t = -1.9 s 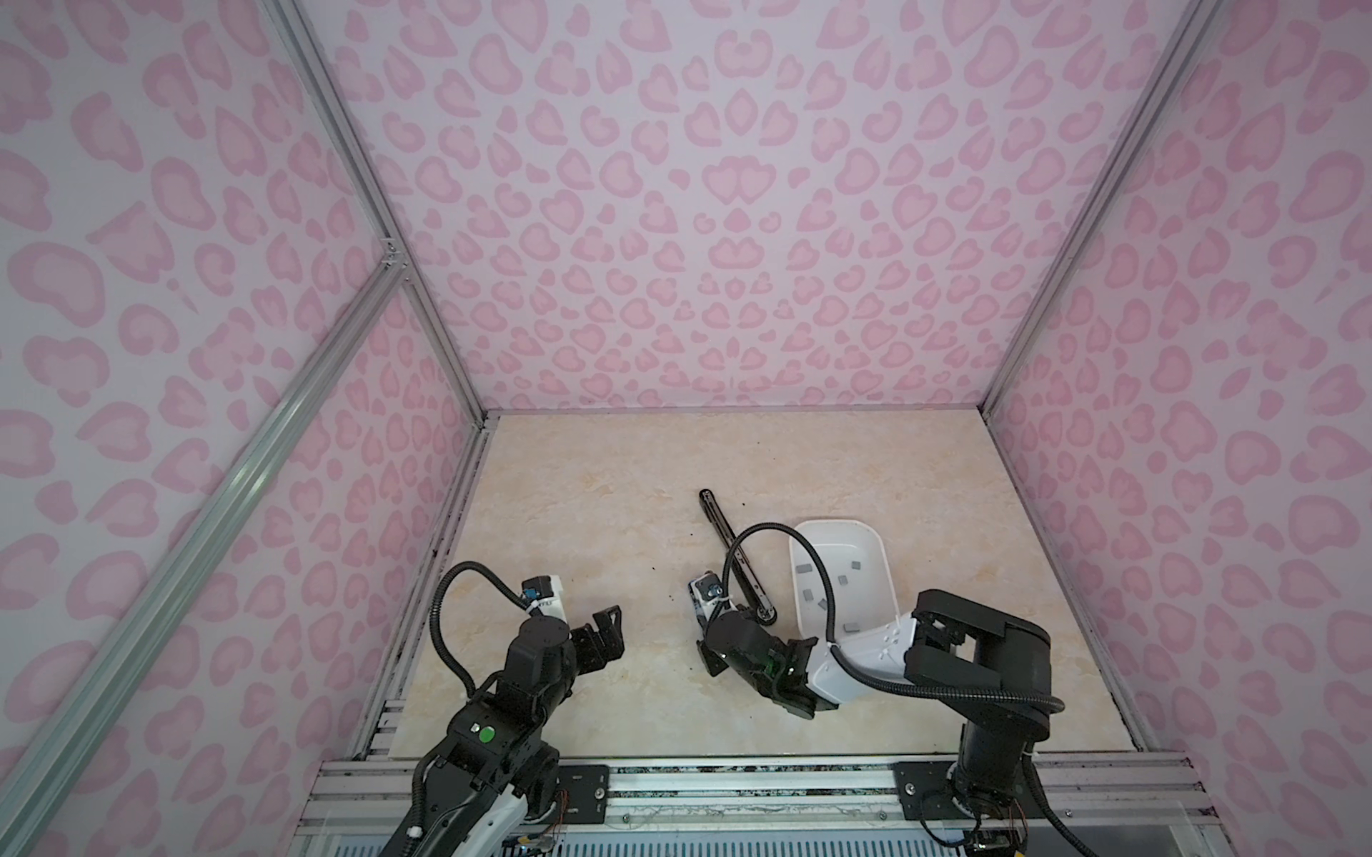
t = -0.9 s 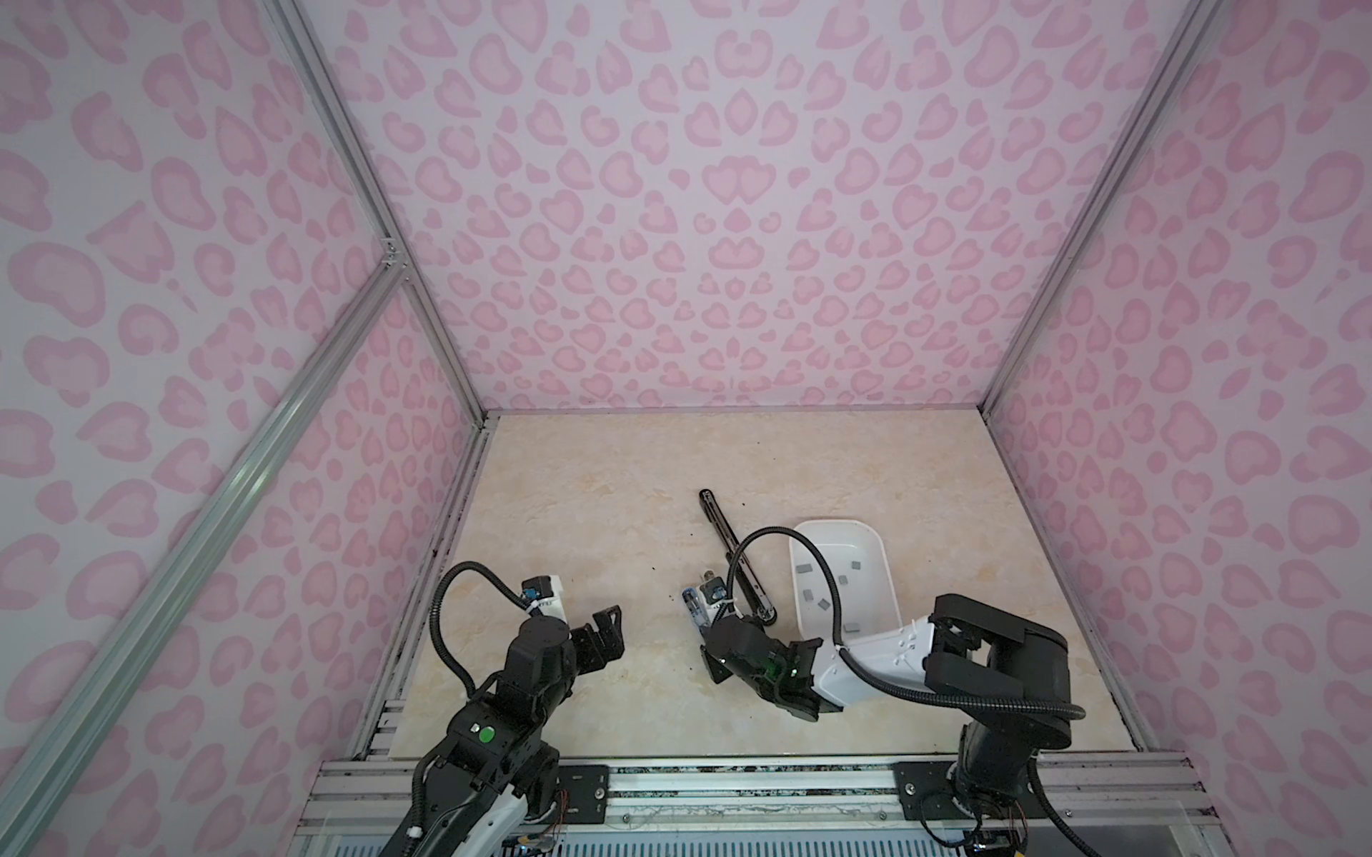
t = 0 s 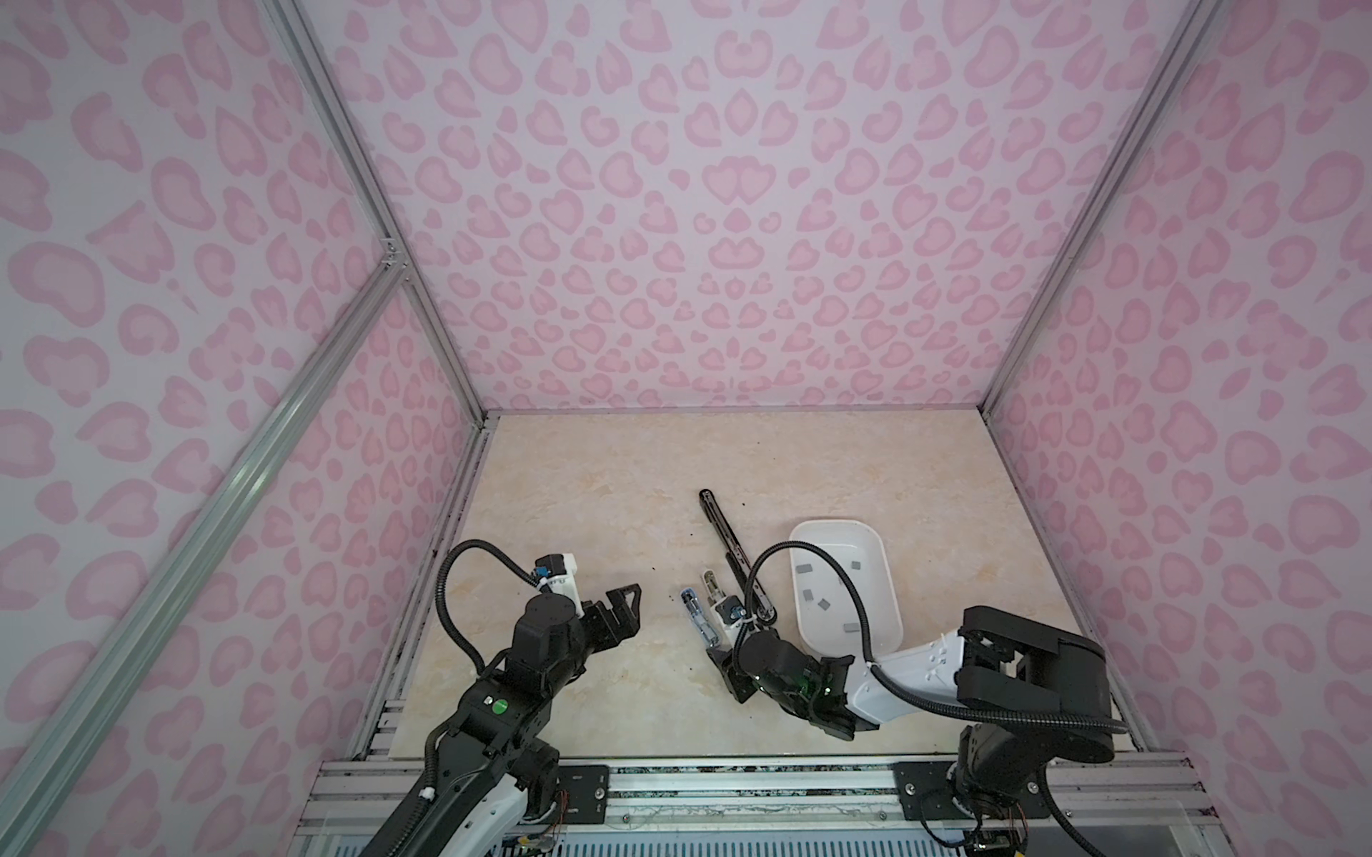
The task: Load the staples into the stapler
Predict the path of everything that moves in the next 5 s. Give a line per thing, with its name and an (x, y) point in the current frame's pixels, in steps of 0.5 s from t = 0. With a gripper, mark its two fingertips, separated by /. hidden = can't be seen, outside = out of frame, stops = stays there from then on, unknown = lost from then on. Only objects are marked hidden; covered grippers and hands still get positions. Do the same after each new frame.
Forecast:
robot's left gripper: (593, 603)/(638, 588) (600, 571)/(641, 545) (602, 575)/(642, 544) (606, 581)/(647, 548) (626, 592)/(668, 570) (643, 589)/(678, 568) (658, 590)/(678, 578) (673, 607)/(685, 602) (670, 614)/(684, 610) (662, 611)/(677, 606) (659, 612)/(675, 608)
robot's right gripper: (709, 650)/(730, 633) (700, 646)/(719, 630) (704, 641)/(719, 629) (706, 644)/(719, 633) (706, 644)/(716, 635) (699, 647)/(708, 639) (687, 648)/(696, 640) (685, 647)/(694, 639) (684, 650)/(696, 640) (690, 650)/(702, 637) (677, 637)/(686, 629)

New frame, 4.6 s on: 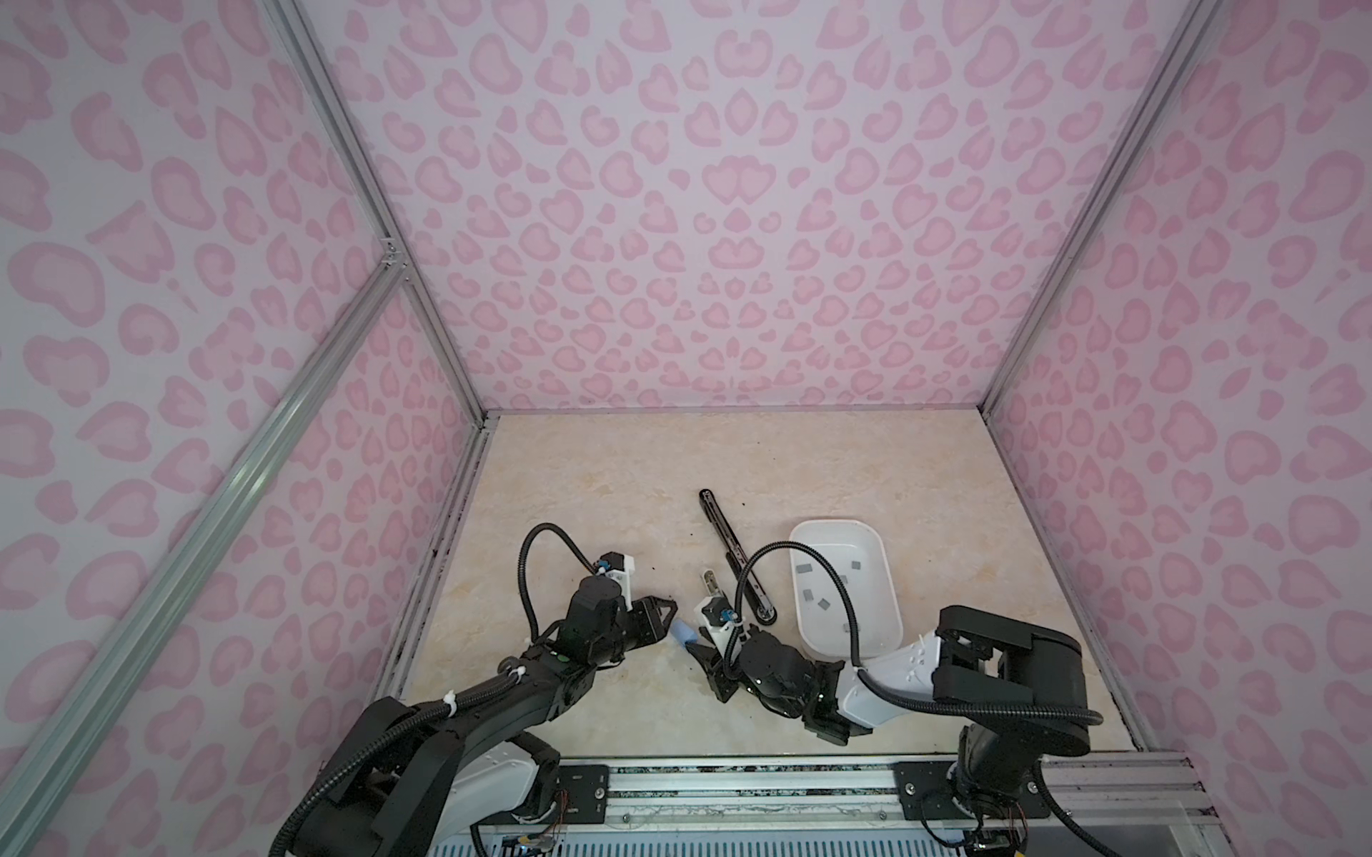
robot's left gripper: (662, 611)/(677, 607) (659, 613)/(674, 608) (659, 621)/(675, 617) (660, 608)/(676, 604) (659, 611)/(675, 607) (656, 613)/(673, 610) (656, 595)/(676, 591) (657, 582)/(682, 577) (654, 580)/(682, 575) (648, 583)/(677, 575) (633, 586)/(661, 574)
robot's right gripper: (687, 645)/(698, 633) (679, 637)/(685, 631) (679, 637)/(685, 632) (673, 632)/(682, 625) (677, 638)/(686, 632) (677, 635)/(686, 629) (679, 614)/(696, 603) (721, 630)/(744, 615) (713, 619)/(730, 609) (706, 622)/(717, 615) (702, 629)/(712, 622)

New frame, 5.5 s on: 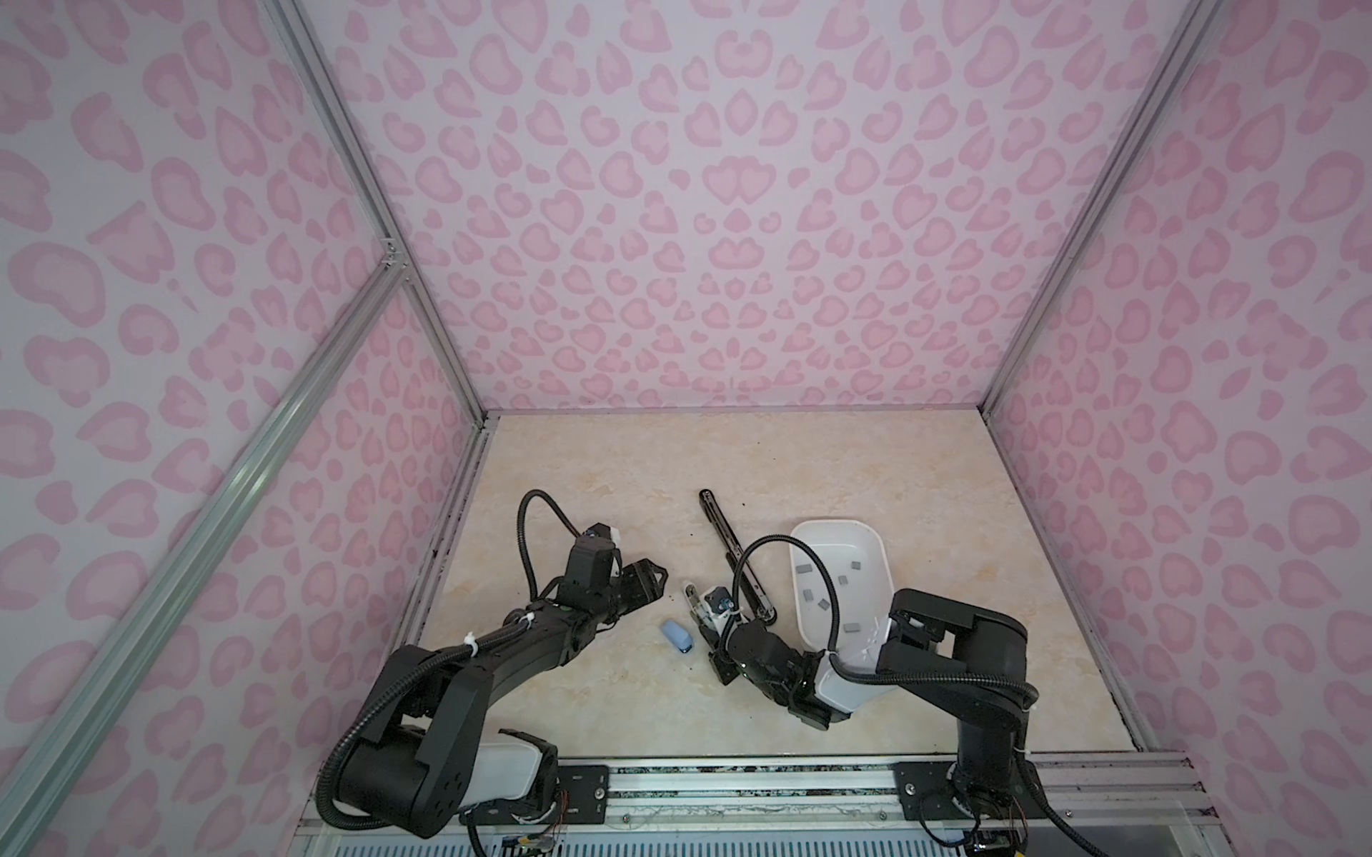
robot's left gripper: (640, 587)/(667, 574) (674, 585)/(702, 576) (677, 601)/(706, 594) (672, 589)/(701, 582) (667, 593)/(697, 587) (665, 599)/(695, 593) (665, 599)/(695, 593) (665, 594)/(696, 588) (664, 583)/(696, 578) stops
robot's right gripper: (702, 630)/(712, 622) (701, 630)/(711, 623) (701, 632)/(713, 623) (703, 632)/(722, 615) (698, 622)/(707, 614) (699, 622)/(705, 617) (700, 621)/(708, 615) (698, 612)/(709, 604) (735, 609)/(763, 595) (757, 610)/(788, 596) (745, 598)/(756, 592)

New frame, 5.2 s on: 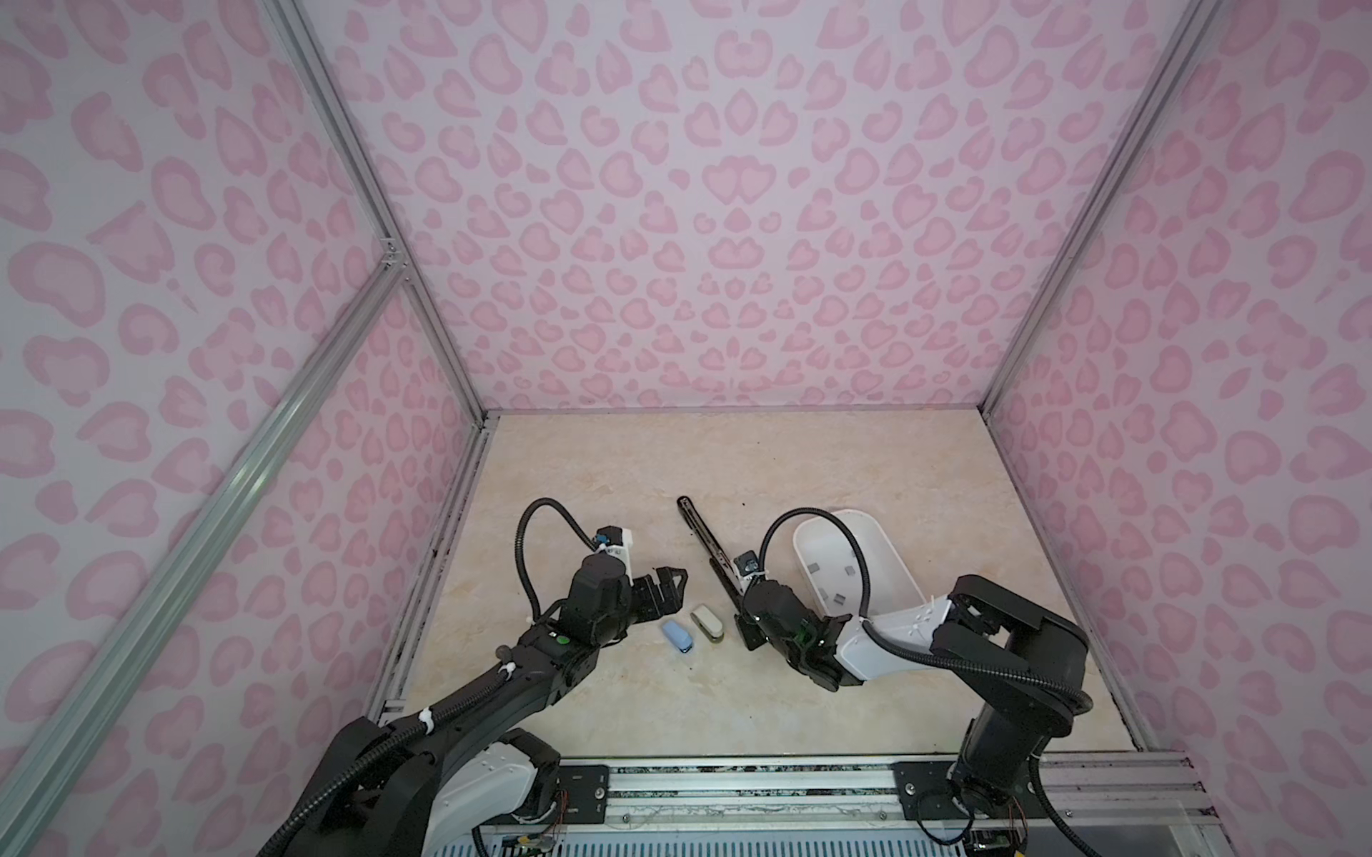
robot's left gripper: (642, 584)/(686, 575) (631, 591)/(672, 577) (643, 585)/(683, 570) (659, 577)/(697, 562) (672, 571)/(709, 554) (672, 544)/(704, 524) (674, 524)/(703, 503) (681, 499)/(708, 484) (697, 519)/(727, 510) stops
robot's right gripper: (740, 598)/(745, 595) (720, 611)/(732, 602) (731, 627)/(748, 613) stops

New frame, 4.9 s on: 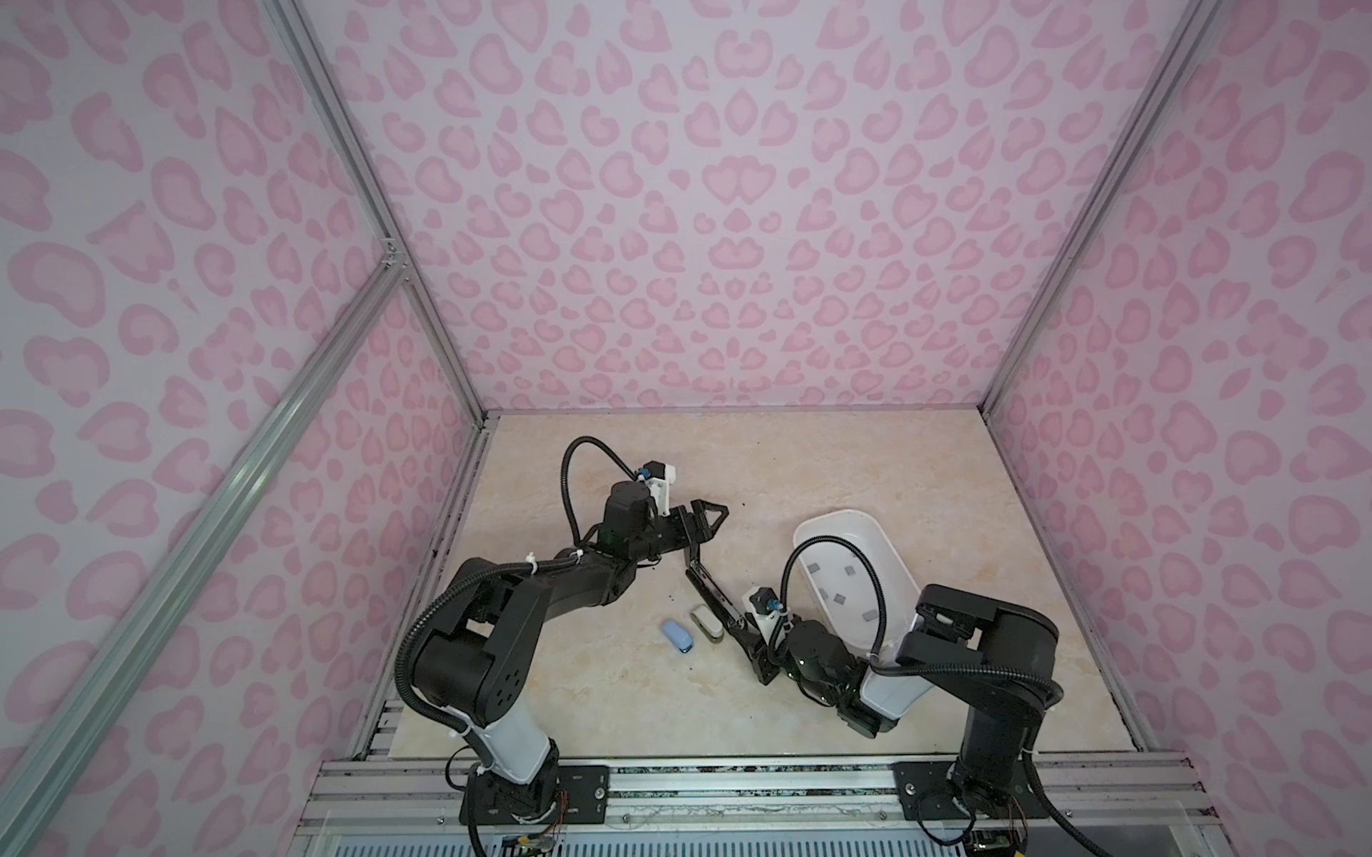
robot's left gripper: (698, 521)/(728, 512) (698, 521)/(729, 512) (700, 534)/(733, 529) (700, 550)/(738, 550) (698, 558)/(741, 560) (696, 560)/(739, 562) (700, 550)/(742, 550) (680, 575)/(725, 572) (675, 581)/(719, 577) (673, 583)/(718, 579) (636, 540)/(683, 534)
robot's right gripper: (732, 629)/(745, 617) (729, 621)/(738, 613) (733, 619)/(737, 615) (733, 619)/(737, 616) (733, 620)/(738, 616) (733, 621)/(737, 617) (734, 618)/(738, 614) (733, 614)/(751, 599) (722, 602)/(731, 595) (721, 603)/(731, 596) (783, 515)/(813, 512)

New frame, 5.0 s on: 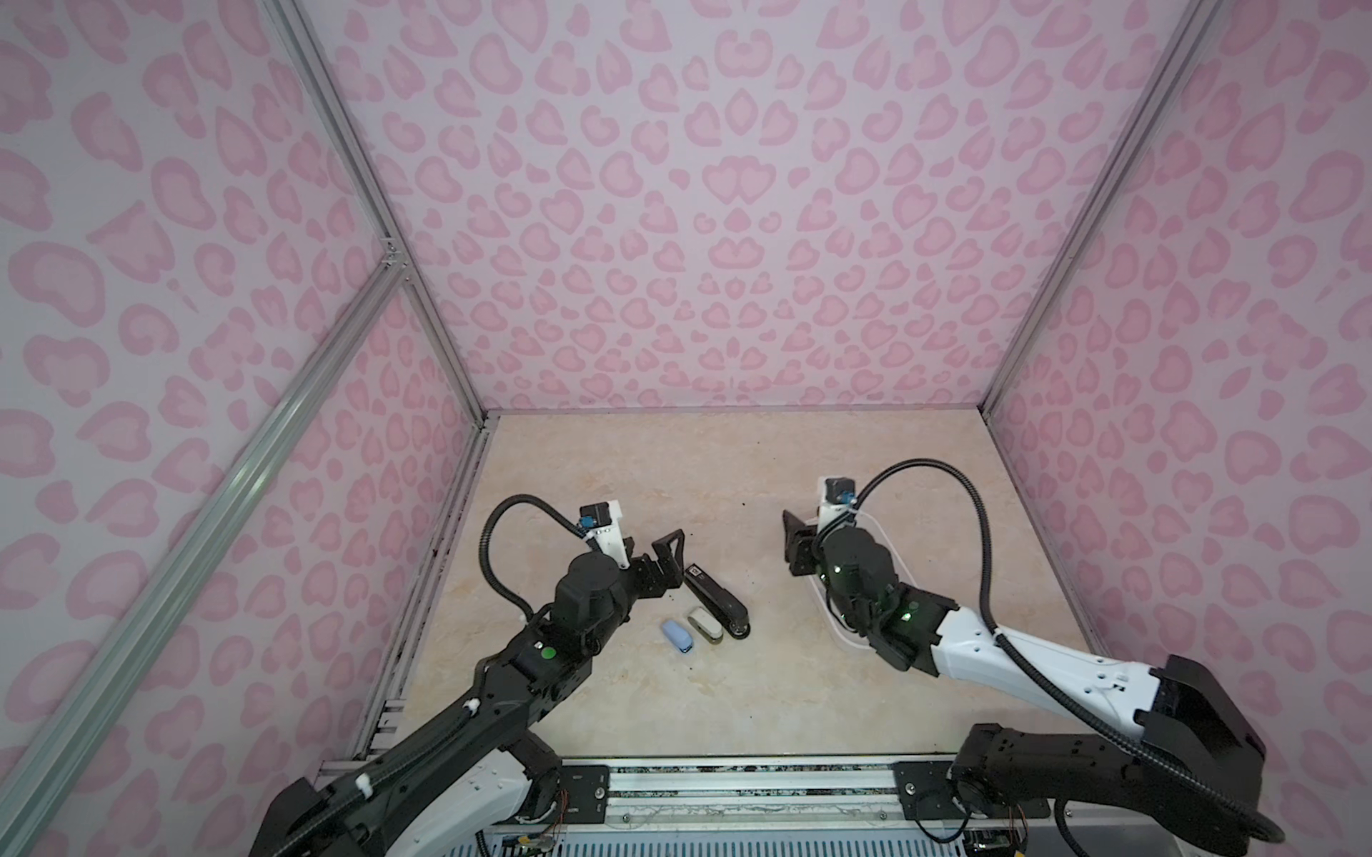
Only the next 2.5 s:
white tray of staples: (860, 576) (855, 578) (831, 583) (806, 587) stops
robot's left gripper: (636, 540)/(683, 534) (531, 531)/(593, 516) (500, 568)/(557, 546) (479, 580)/(532, 552) (502, 546)/(556, 530) (515, 532)/(569, 521)
robot's right gripper: (783, 515)/(813, 512) (938, 558)/(960, 570) (871, 573)/(887, 581) (910, 508)/(947, 527) (912, 535)/(965, 544) (903, 517)/(956, 521)

